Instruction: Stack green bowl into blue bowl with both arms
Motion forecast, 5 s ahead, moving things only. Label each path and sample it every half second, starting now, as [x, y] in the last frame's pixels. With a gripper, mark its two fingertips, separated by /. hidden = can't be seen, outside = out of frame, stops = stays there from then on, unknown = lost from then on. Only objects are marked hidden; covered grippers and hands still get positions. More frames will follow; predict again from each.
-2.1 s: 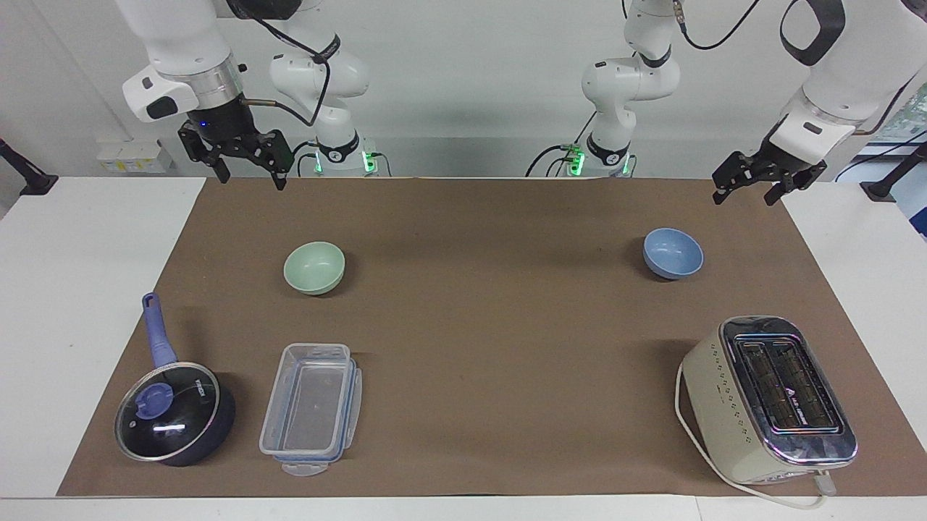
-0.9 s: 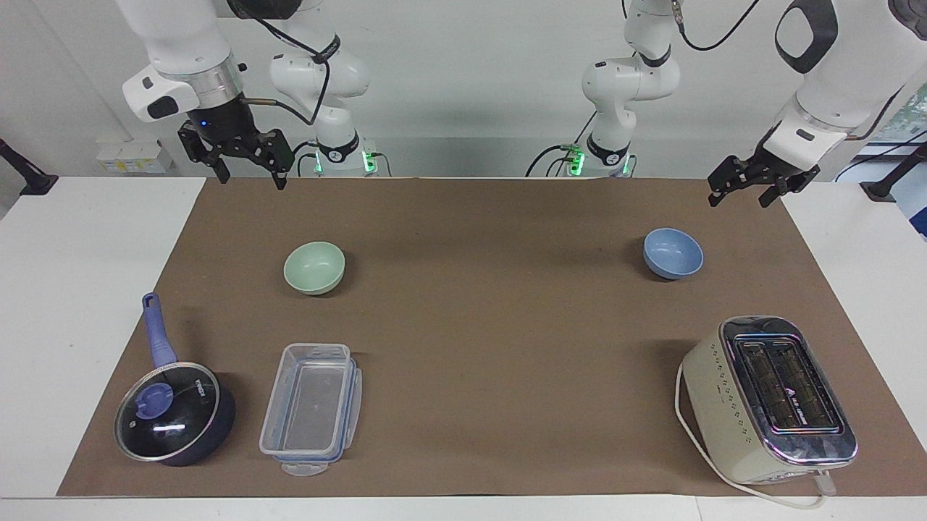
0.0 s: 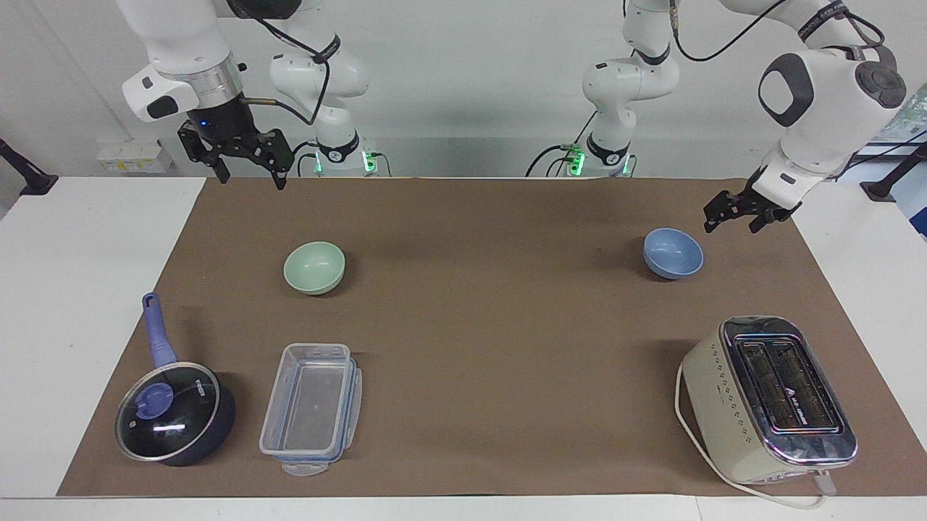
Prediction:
blue bowl: [674, 253] [674, 253] [674, 253] [674, 253] [672, 252] [681, 244] [656, 239] [605, 236] [539, 240] [494, 242] [494, 245]
robot's left gripper: [713, 228]/[755, 227] [707, 242]/[747, 243] [691, 251]/[727, 252] [684, 257]/[702, 257] [696, 256]/[698, 256] [713, 242]/[715, 243] [685, 242]/[688, 242] [616, 243]/[620, 243] [553, 248]/[556, 248] [515, 249]/[518, 249] [512, 251]/[543, 254]

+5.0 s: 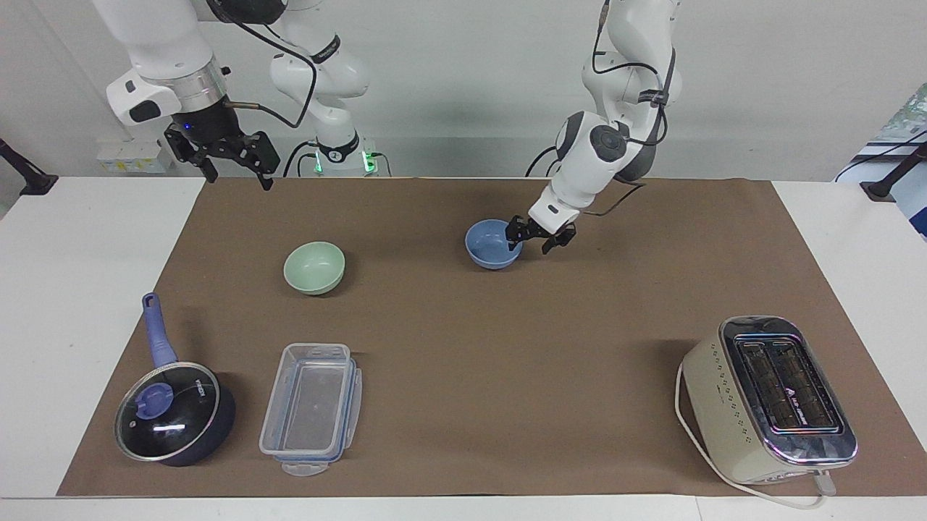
green bowl: [314, 268] [314, 268] [314, 268] [314, 268] [314, 268] [314, 268] [314, 268] [315, 267] [327, 261] [368, 232] [425, 224]
robot's left gripper: [513, 251]/[543, 254] [576, 253]/[615, 253] [662, 250]/[703, 251] [714, 242]/[759, 242] [723, 211]/[771, 211] stops
robot's right gripper: [215, 178]/[267, 185] [204, 183]/[255, 188] [203, 210]/[251, 213] [232, 240]/[274, 239] [253, 260]/[294, 258] [264, 271]/[303, 269] [272, 270]/[308, 266] [289, 271]/[300, 270] [295, 263]/[297, 263] [338, 239]/[339, 238] [395, 230]/[396, 229]

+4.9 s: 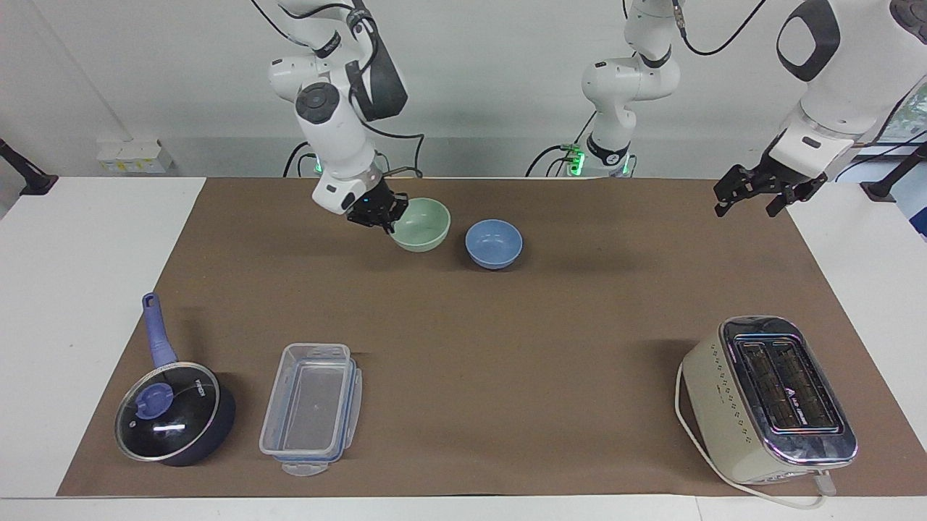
green bowl: [419, 224] [464, 221] [486, 225] [493, 228] [494, 232] stops
robot's right gripper: [384, 231]/[385, 231] [442, 225]/[443, 224] [460, 231]/[461, 231] [463, 232]/[465, 232] [467, 236]/[469, 236] [466, 237]/[468, 237] [463, 238]/[471, 236] [459, 236]/[474, 233] [393, 228]/[434, 225] [303, 215]/[346, 218] [242, 170]/[292, 176]

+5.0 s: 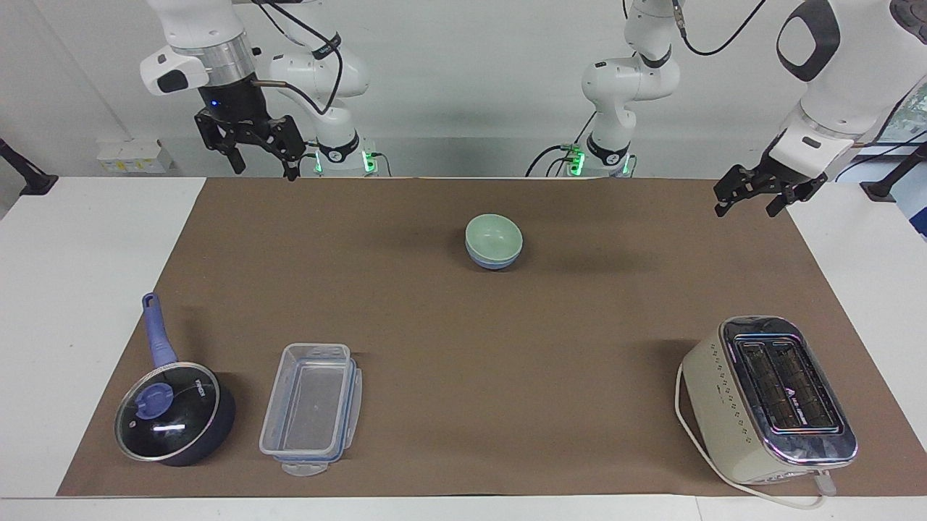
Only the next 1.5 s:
robot's right gripper: [242, 169]/[291, 176] [219, 169]/[272, 177] stops

